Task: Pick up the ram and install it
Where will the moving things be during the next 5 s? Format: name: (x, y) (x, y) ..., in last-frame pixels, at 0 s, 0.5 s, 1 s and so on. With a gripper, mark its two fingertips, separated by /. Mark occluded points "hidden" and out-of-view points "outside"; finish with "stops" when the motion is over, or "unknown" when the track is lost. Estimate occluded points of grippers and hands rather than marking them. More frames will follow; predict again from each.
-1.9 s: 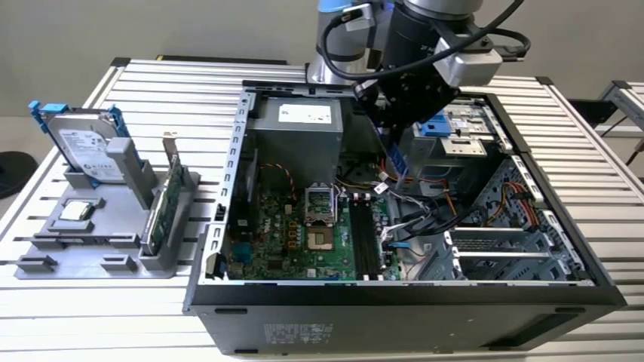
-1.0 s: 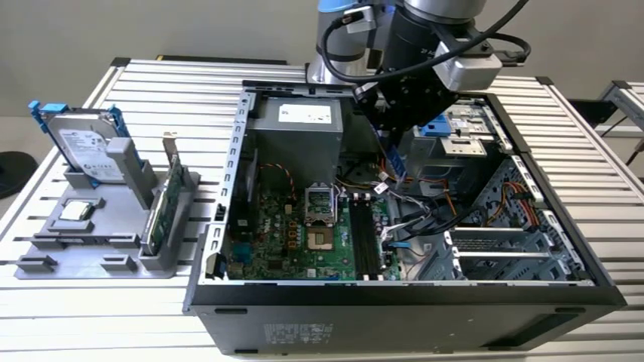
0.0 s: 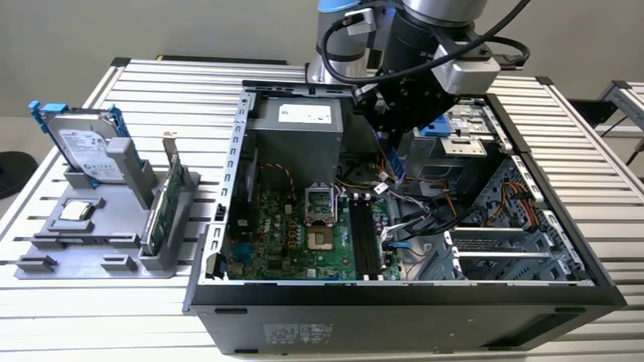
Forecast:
blue RAM stick: (388, 152) (388, 153) (388, 155) (388, 157) (387, 158) (387, 160) (387, 162) (387, 163) stops

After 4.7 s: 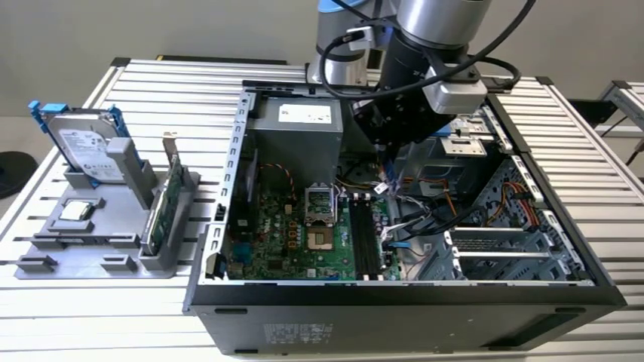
blue RAM stick: (387, 166) (387, 168) (386, 171) (386, 174) (386, 176) (386, 179) (387, 183) (388, 187) (388, 190) (388, 194) (388, 198)
gripper: (385, 159)/(385, 159) (385, 161)/(385, 161) (384, 162)/(384, 162) (384, 165)/(384, 165) (384, 167)/(384, 167) (385, 170)/(385, 170) (385, 172)/(385, 172) (385, 175)/(385, 175) (386, 179)/(386, 179) (386, 184)/(386, 184) (386, 187)/(386, 187)

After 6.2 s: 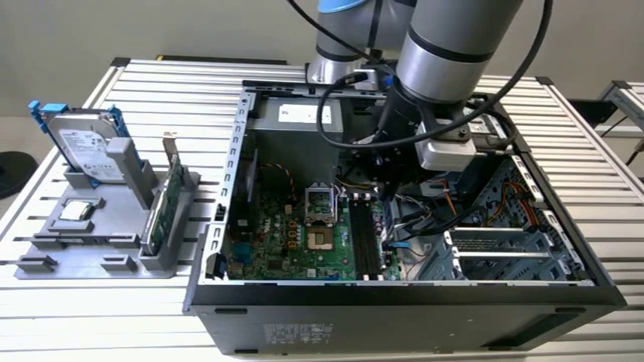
blue RAM stick: (386, 206) (385, 210) (385, 214) (384, 217) (383, 220) (383, 222) (382, 224) (381, 225) (381, 227) stops
gripper: (385, 195)/(385, 195) (384, 198)/(384, 198) (383, 201)/(383, 201) (382, 203)/(382, 203) (381, 206)/(381, 206) (381, 208)/(381, 208) (380, 209)/(380, 209) (380, 211)/(380, 211) (380, 214)/(380, 214) stops

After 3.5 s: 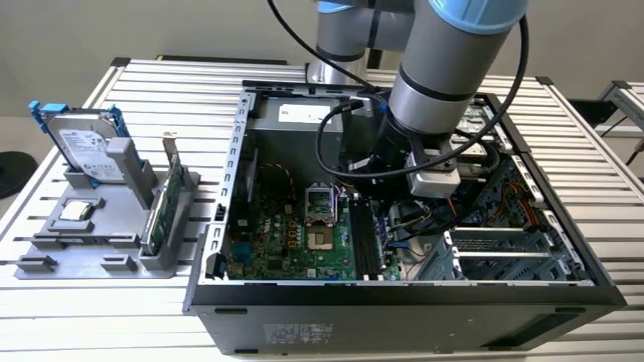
blue RAM stick: (381, 225) (381, 227) (380, 229) (380, 230) (379, 232) (379, 233) (379, 234) stops
gripper: (380, 211)/(380, 211) (380, 214)/(380, 214) (379, 217)/(379, 217) (378, 218)/(378, 218) (378, 218)/(378, 218) (379, 220)/(379, 220) (379, 222)/(379, 222) (379, 224)/(379, 224) stops

